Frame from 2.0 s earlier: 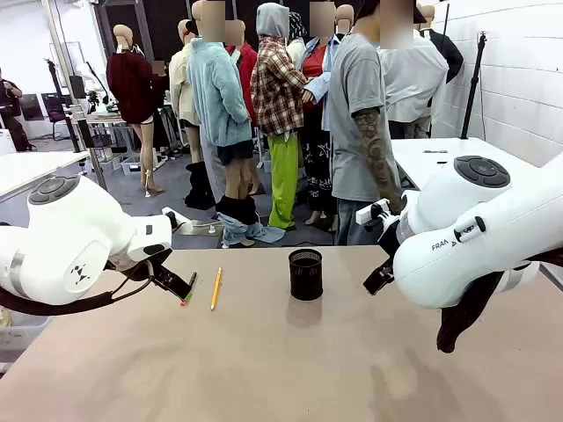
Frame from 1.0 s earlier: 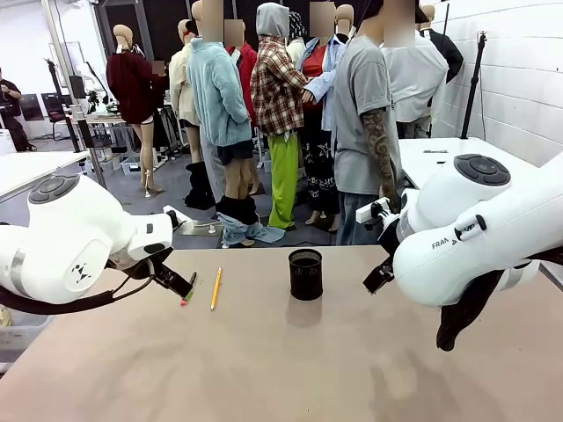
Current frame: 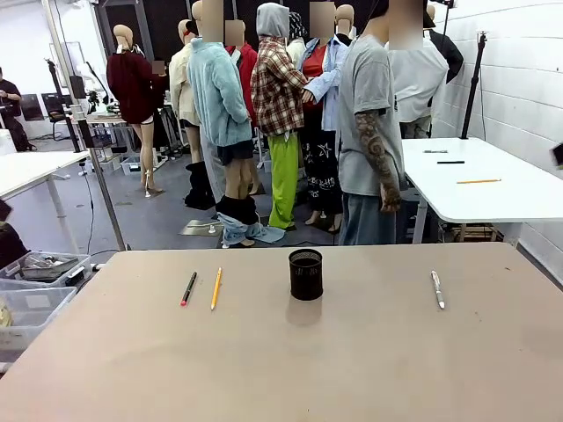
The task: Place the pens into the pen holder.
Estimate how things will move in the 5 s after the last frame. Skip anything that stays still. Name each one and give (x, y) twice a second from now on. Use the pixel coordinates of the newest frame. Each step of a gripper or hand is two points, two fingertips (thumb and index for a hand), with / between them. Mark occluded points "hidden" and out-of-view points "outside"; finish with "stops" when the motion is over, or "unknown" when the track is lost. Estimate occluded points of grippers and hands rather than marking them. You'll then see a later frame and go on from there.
silver and white pen: (438, 289) (438, 289) (438, 289) (438, 289) (438, 289) (438, 289) (438, 289) (438, 289) (438, 289) (439, 289) (410, 253)
yellow pencil: (479, 181) (479, 181) hidden hidden hidden (439, 136) (433, 132) (427, 128) (425, 127) (423, 127) hidden
hand (tattooed arm) on the left: (398, 207)/(393, 212) (448, 179)/(443, 185) (470, 172)/(467, 178) (468, 174)/(465, 179) (457, 160)/(454, 166) (440, 137)/(437, 144) (433, 134)/(431, 141) (425, 132)/(424, 139) (428, 137)/(429, 142) (438, 145)/(437, 152) outside
hand on the right: outside outside outside outside outside (407, 124)/(413, 129) (412, 125)/(417, 131) (418, 126)/(421, 132) (419, 127)/(424, 133) (417, 127)/(422, 133) outside
robot's right gripper: outside outside/(560, 171) (484, 232)/(444, 244) (483, 233)/(443, 245) (484, 247)/(445, 258) (465, 262)/(430, 269) (453, 272)/(420, 278) (455, 284)/(423, 289) (448, 289)/(428, 292) (438, 290)/(434, 291) (415, 260)/(412, 262)

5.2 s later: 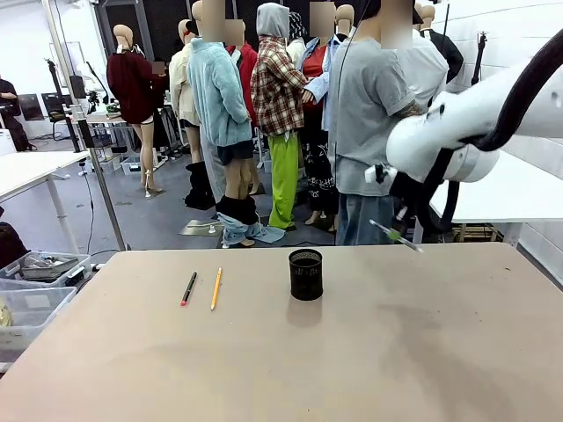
silver and white pen: (396, 236) (331, 204) (319, 210) (307, 217) (297, 230) (297, 250) (301, 268) (310, 268) stops
robot's right gripper: (394, 237)/(392, 239) (327, 203)/(327, 206) (304, 210)/(305, 212) (304, 213)/(305, 215) (293, 228)/(294, 230) (294, 235)/(295, 236) (295, 240)/(299, 245) (326, 222)/(330, 229) (429, 218)/(417, 226) (518, 221)/(489, 225) (526, 224)/(494, 228)

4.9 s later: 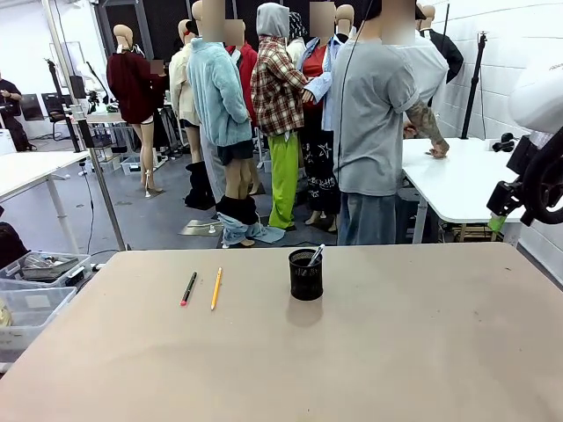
black pen with red end: (189, 288) (189, 288) (189, 288) (189, 288) (189, 288) (189, 288) (189, 288) (189, 288) (189, 288) (189, 288) (205, 265)
yellow pencil: hidden hidden hidden (432, 133) (420, 129) (382, 130) (342, 135) (310, 143) (313, 143) (283, 146) (256, 148)
black pen with blue end: hidden hidden hidden hidden hidden hidden (339, 138) (308, 148) (312, 150) (284, 151) (257, 153)
grey pen: (436, 154) (446, 149) (437, 132) (430, 133) (417, 132) (379, 131) (339, 134) (307, 141) (311, 142) (281, 142) (255, 145)
hand (tattooed arm) on the left: (442, 152)/(436, 157) (457, 148)/(449, 153) (445, 127)/(442, 136) (435, 131)/(433, 139) (421, 130)/(422, 138) (386, 130)/(384, 136) (349, 132)/(345, 138) (318, 137)/(316, 144) (322, 141)/(318, 149) (292, 144)/(288, 151) (264, 146)/(260, 153)
hand on the right: (413, 129)/(415, 134) (409, 133)/(413, 138) outside (422, 130)/(426, 138) (416, 135)/(420, 146) (396, 164)/(401, 175) (381, 190)/(386, 200) (376, 212)/(382, 222) (382, 235)/(389, 245) (373, 239)/(380, 249) (360, 239)/(368, 249)
robot's left gripper: outside (54, 207)/(10, 195) (150, 220)/(116, 213) (144, 222)/(110, 215) (180, 256)/(150, 253) (191, 274)/(162, 271) (193, 290)/(164, 285) (197, 297)/(171, 292) (192, 295)/(180, 293) (189, 294)/(185, 293) (193, 268)/(190, 267)

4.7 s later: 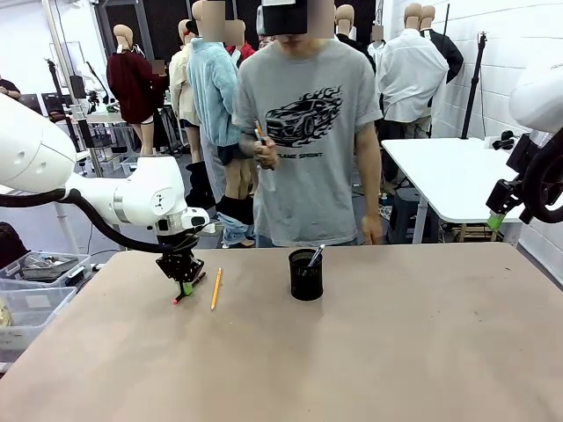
black pen with red end: (189, 288) (216, 250) (243, 228) (227, 216) (163, 192) (160, 180) (225, 181) (247, 192) (267, 203) (287, 217) (307, 230)
yellow pencil: (264, 146) (250, 149) (261, 160) (295, 197) (301, 242) (302, 266) stops
black pen with blue end: (265, 150) (252, 154) (262, 167) (294, 204) hidden hidden (307, 275) stops
grey pen: (262, 141) (249, 147) (261, 159) (295, 193) hidden hidden (301, 273) stops
hand (tattooed arm) on the left: (273, 143)/(268, 150) (259, 148)/(254, 155) (272, 161)/(266, 168) (307, 199)/(302, 207) (314, 230)/(311, 238) (305, 229)/(300, 237) (275, 213)/(265, 220) (254, 230)/(247, 238) (240, 241)/(235, 249) stops
hand on the right: (366, 239)/(374, 249) (356, 239)/(363, 249) (354, 238)/(362, 248) (369, 235)/(377, 245) (378, 234)/(387, 244) (376, 235)/(385, 245) (367, 236)/(374, 247) (352, 238)/(360, 249) (343, 239)/(351, 250) stops
robot's left gripper: (188, 292)/(185, 292) (202, 251)/(200, 250) (248, 232)/(247, 232) (244, 226)/(244, 225) (121, 190)/(120, 189) (165, 188)/(165, 187) (228, 187)/(229, 187) (234, 192)/(235, 192) (272, 209)/(273, 208) (296, 221)/(297, 221) (308, 241)/(309, 241)

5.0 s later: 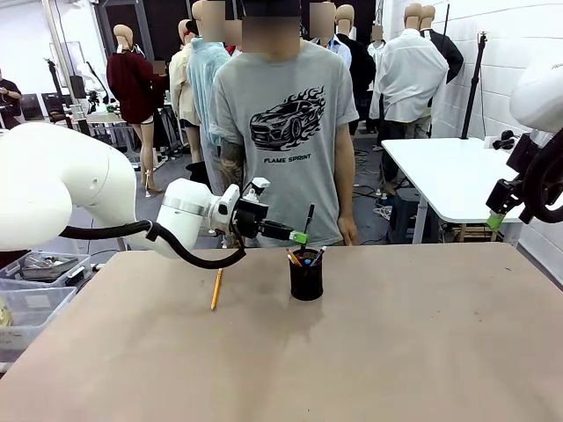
black pen with red end: (307, 230) (310, 240) (307, 261) (306, 273) stops
hand (tattooed arm) on the left: (238, 243)/(233, 250) (252, 242)/(247, 250) stops
hand on the right: (344, 238)/(352, 249) (353, 239)/(360, 249) stops
robot's left gripper: (308, 241)/(309, 241) (312, 249)/(312, 248) (308, 239)/(309, 235) (259, 210)/(257, 203) (193, 214)/(179, 207) (197, 236)/(176, 233) (218, 259)/(197, 257) (224, 278)/(202, 275) (224, 284)/(202, 280) (228, 288)/(206, 284) (222, 291)/(211, 288)

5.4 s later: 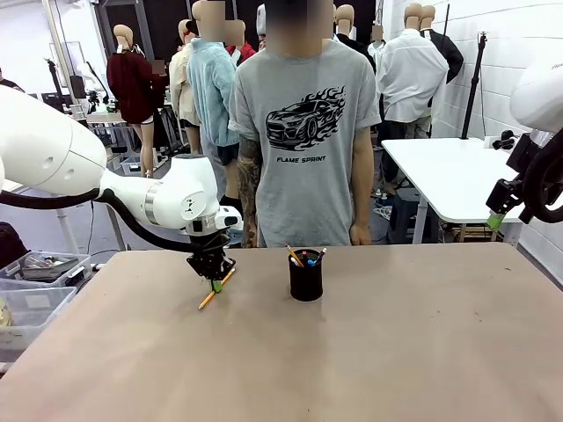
yellow pencil: (217, 288) (217, 288) (217, 288) (217, 288) (217, 288) (218, 288) (227, 276) (250, 246) (274, 216) (298, 203) (312, 215)
robot's left gripper: (218, 291)/(216, 290) (219, 281)/(218, 281) (219, 269)/(219, 269) (227, 284)/(215, 281) (229, 290)/(208, 284) (224, 290)/(214, 287) (219, 290)/(217, 289) (241, 266)/(240, 266) (275, 220)/(274, 219) (301, 204)/(301, 204) (315, 226)/(315, 226)

